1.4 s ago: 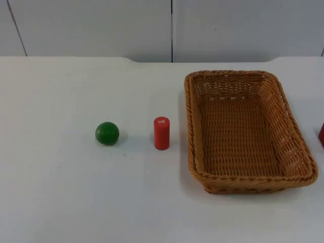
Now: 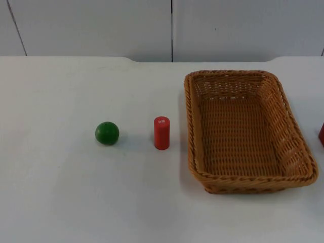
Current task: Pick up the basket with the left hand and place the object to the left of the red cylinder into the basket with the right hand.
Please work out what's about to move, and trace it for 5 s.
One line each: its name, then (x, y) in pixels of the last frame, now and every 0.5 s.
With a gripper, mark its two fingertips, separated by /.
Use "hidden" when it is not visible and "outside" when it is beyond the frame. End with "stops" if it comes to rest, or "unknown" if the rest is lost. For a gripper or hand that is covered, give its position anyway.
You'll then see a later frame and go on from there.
brown wicker basket: (248, 132) (248, 132) (248, 132) (248, 132) (248, 132) (248, 132) (251, 134) (258, 92) (234, 51) (145, 77) (48, 126)
robot's left gripper: outside (30, 19)/(78, 12) (139, 58)/(180, 56) (177, 106)/(213, 104) (185, 116)/(215, 112) (192, 117)/(222, 113) (206, 114)/(212, 113) (220, 102)/(226, 100) (186, 31)/(191, 28) (114, 52)/(120, 49) outside

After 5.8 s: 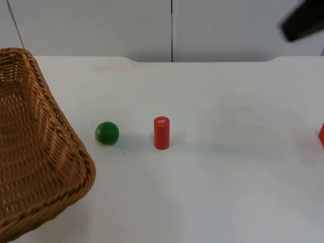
brown wicker basket: (4, 142) (4, 141) (4, 141) (4, 141) (4, 141) (4, 141) (4, 141) (4, 142) (4, 143) (9, 143) (22, 142)
green ball: (107, 133) (107, 133) (107, 133) hidden hidden (123, 0) (87, 50) (40, 100) hidden hidden hidden
robot's right gripper: (297, 35)/outside (120, 66)/(146, 41) (93, 131)/(115, 102) (92, 148)/(111, 119) (92, 131)/(104, 116) (112, 2)/outside (63, 41)/(83, 26) (2, 100)/(27, 80) outside/(43, 39) outside outside

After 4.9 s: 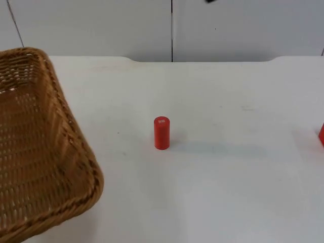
brown wicker basket: (14, 142) (55, 141) (61, 151) (62, 154) stops
green ball: hidden (18, 161) (37, 168) (33, 171) stops
robot's left gripper: outside (7, 126)/(13, 123) (27, 135)/(33, 133) outside/(36, 109) outside outside outside outside outside outside outside

